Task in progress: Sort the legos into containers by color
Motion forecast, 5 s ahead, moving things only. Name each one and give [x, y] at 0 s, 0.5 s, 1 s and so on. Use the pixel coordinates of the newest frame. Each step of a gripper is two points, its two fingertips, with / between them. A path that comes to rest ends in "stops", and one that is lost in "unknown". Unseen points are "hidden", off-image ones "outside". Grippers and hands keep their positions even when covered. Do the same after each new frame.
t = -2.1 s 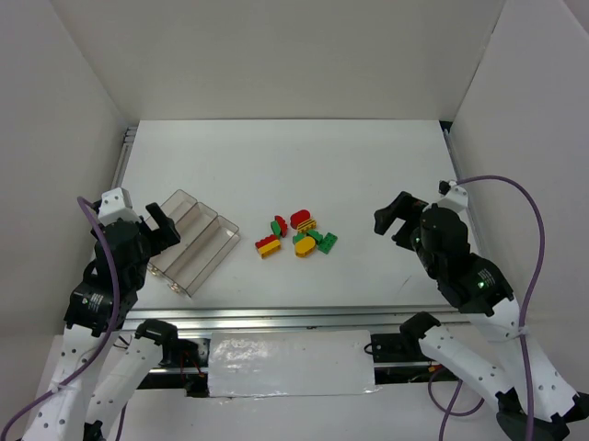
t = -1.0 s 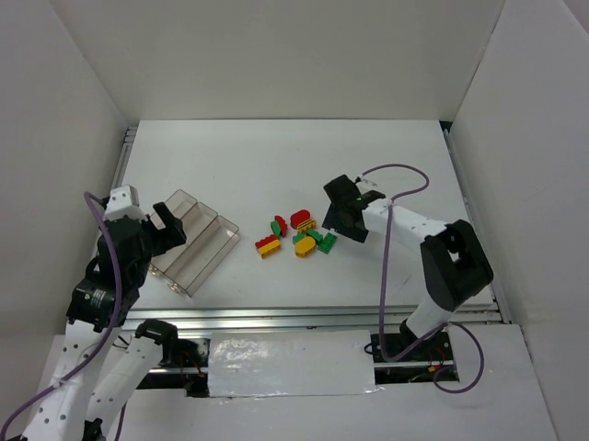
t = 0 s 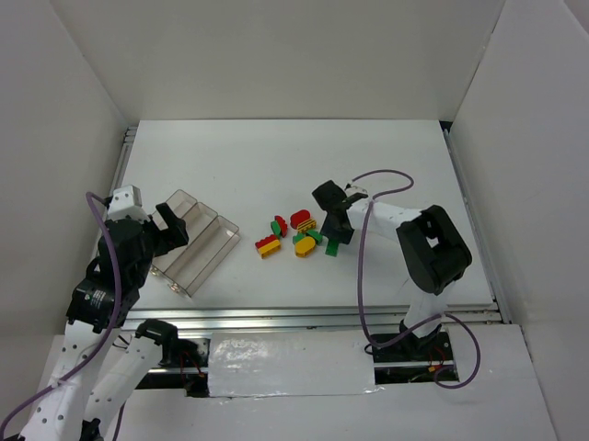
long green lego brick: [333, 245] [336, 251] [329, 237] [315, 249] [308, 248] [285, 229] [242, 199] hidden hidden [215, 251] [215, 251]
robot's left gripper: [149, 229]/[183, 220] [153, 229]/[186, 220] [256, 240]/[276, 243] [296, 246]/[313, 252] [302, 246]/[313, 249] [303, 241]/[306, 242] [212, 212]/[217, 213] [199, 235]/[204, 236] [190, 240]/[220, 247] [185, 222]/[217, 224] [190, 224]/[221, 226]
robot's right gripper: [330, 236]/[341, 241] [335, 241]/[345, 245] [328, 223]/[339, 228] [311, 232]/[322, 236] [306, 232]/[317, 236] [296, 224]/[324, 234] [328, 215]/[357, 225] [323, 229]/[353, 236] [321, 230]/[351, 237] [307, 227]/[337, 235] [305, 234]/[332, 235]

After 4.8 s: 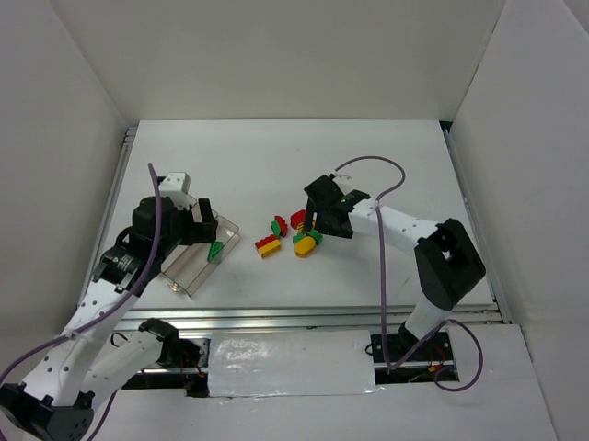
square green lego brick: [315, 236] [315, 236] [315, 237] [316, 237] [316, 237] [316, 237] [325, 241] [300, 240] [235, 242] [202, 254] [197, 259]
robot's left gripper: [184, 220]/[216, 221] [191, 224]/[222, 226] [192, 224]/[223, 227] [192, 224]/[223, 227] [194, 225]/[225, 228] [195, 225]/[226, 228] [195, 225]/[226, 228] [188, 224]/[220, 226] [130, 231]/[164, 216] stops
robot's right gripper: [311, 229]/[339, 233] [305, 235]/[330, 236] [310, 233]/[332, 234] [310, 233]/[327, 234] [310, 232]/[326, 234] [312, 232]/[325, 234] [321, 235]/[328, 236] [308, 237]/[316, 237] [222, 236]/[230, 237] [196, 238]/[216, 242] [238, 218]/[259, 218]

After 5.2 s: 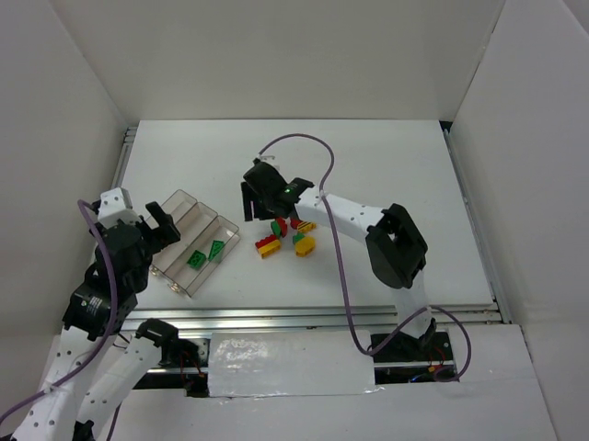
rounded green lego piece: [275, 228] [276, 229] [276, 229] [276, 229] [275, 230] [275, 231] hidden hidden hidden hidden [282, 249]
curved red lego piece: [282, 225] [283, 226] [283, 226] [283, 226] [281, 227] [281, 227] hidden hidden hidden hidden [289, 242]
robot's left gripper: [134, 227]/[169, 215] [142, 225]/[177, 215] [143, 224]/[178, 214] [144, 224]/[179, 214] [144, 224]/[179, 215] [157, 222]/[191, 215] [232, 221]/[249, 214] [265, 234]/[281, 229] [279, 230]/[286, 228] [279, 230]/[285, 229] [286, 237]/[290, 240]
robot's right gripper: [249, 215]/[272, 212] [273, 226]/[294, 220] [271, 227]/[292, 222] [265, 223]/[286, 218] [271, 233]/[287, 228] [275, 226]/[290, 222] [277, 235]/[293, 231] [273, 245]/[289, 240] [274, 240]/[290, 235] [267, 244]/[291, 235] [281, 253]/[299, 238]

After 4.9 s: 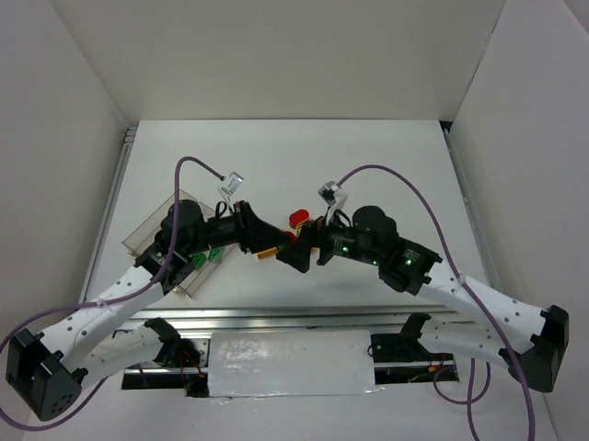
rounded green lego piece: [283, 247] [281, 258] [279, 264] [277, 264] [279, 258] [276, 252] [275, 249] [237, 230] [209, 233] [211, 242] [217, 244]
curved red lego piece: [289, 240] [288, 250] [287, 256] [285, 256] [288, 252] [286, 247] [289, 241] [308, 227] [315, 225] [312, 230] [301, 239]
robot's left gripper: [286, 234]/[290, 237] [287, 243]/[289, 248] [286, 246]/[286, 253] [276, 236]/[281, 253] [264, 226]/[273, 243] [275, 237]/[280, 250] [278, 238]/[280, 245] [233, 204]/[243, 206] [197, 230]/[210, 229] [191, 236]/[215, 232] [237, 212]/[256, 215]
robot's right gripper: [277, 253]/[297, 239] [284, 259]/[293, 241] [286, 262]/[287, 256] [284, 262]/[285, 255] [287, 256]/[288, 249] [284, 252]/[286, 246] [285, 248]/[287, 242] [311, 226]/[316, 223] [312, 229]/[317, 227] [311, 233]/[317, 230] [299, 241]/[303, 239]

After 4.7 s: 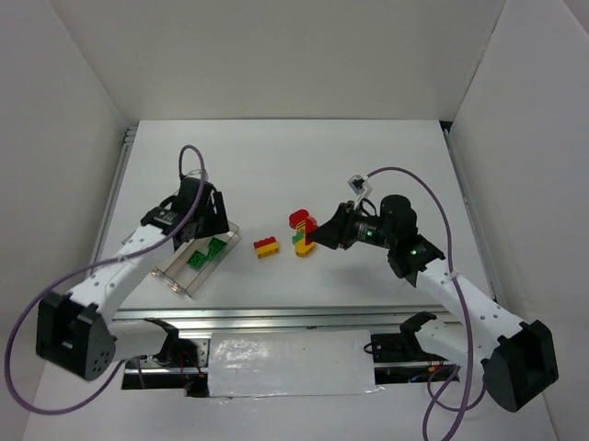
curved red lego piece: [310, 232] [293, 247] [280, 243] [265, 224] [202, 219] [191, 223] [197, 229] hidden hidden hidden hidden
robot's left gripper: [200, 230]/[225, 225] [269, 223]/[278, 232] [291, 242]/[292, 247] [261, 203]/[270, 206] [180, 209]/[192, 204] [171, 216]/[192, 206] [173, 215]/[200, 202] [211, 212]/[240, 210] [218, 238]/[244, 244] stops
robot's right gripper: [307, 235]/[313, 233] [288, 252]/[291, 248] [286, 258]/[287, 251] [285, 253]/[296, 240] [295, 253]/[311, 242] [294, 257]/[311, 246] [293, 246]/[317, 243] [300, 242]/[329, 245] [280, 218]/[309, 214] [289, 222]/[314, 213] [290, 221]/[310, 216]

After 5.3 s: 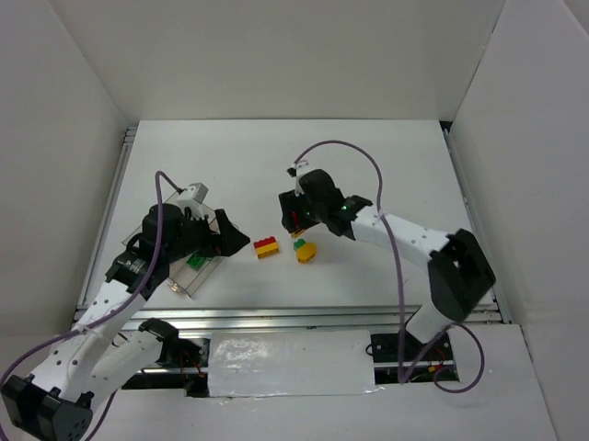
curved red lego piece: hidden hidden hidden hidden hidden hidden [197, 230] hidden [197, 230] [198, 229] [205, 220]
oval red lego piece: [295, 219] [295, 239] [273, 240] [273, 242] [273, 240] [270, 245] [268, 251] [250, 226] hidden hidden [180, 251]
yellow lego brick with black stripes: [300, 230] [301, 248] hidden hidden hidden [284, 251] [285, 260] [294, 255] stops
robot's left gripper: [225, 237]/[249, 238] [246, 229]/[263, 226] [258, 240]/[272, 238] [271, 244]/[278, 244] [273, 239]/[278, 241] [273, 239]/[277, 244] [276, 246]/[276, 254] [249, 216]/[254, 219] [188, 223]/[199, 218] [175, 225]/[191, 217] [183, 218]/[209, 205]
robot's right gripper: [284, 223]/[303, 214] [278, 243]/[295, 230] [264, 250]/[278, 231] [259, 255]/[273, 234] [257, 255]/[278, 229] [285, 250]/[298, 228] [282, 259]/[282, 250] [293, 251]/[296, 244] [297, 249]/[303, 244] stops

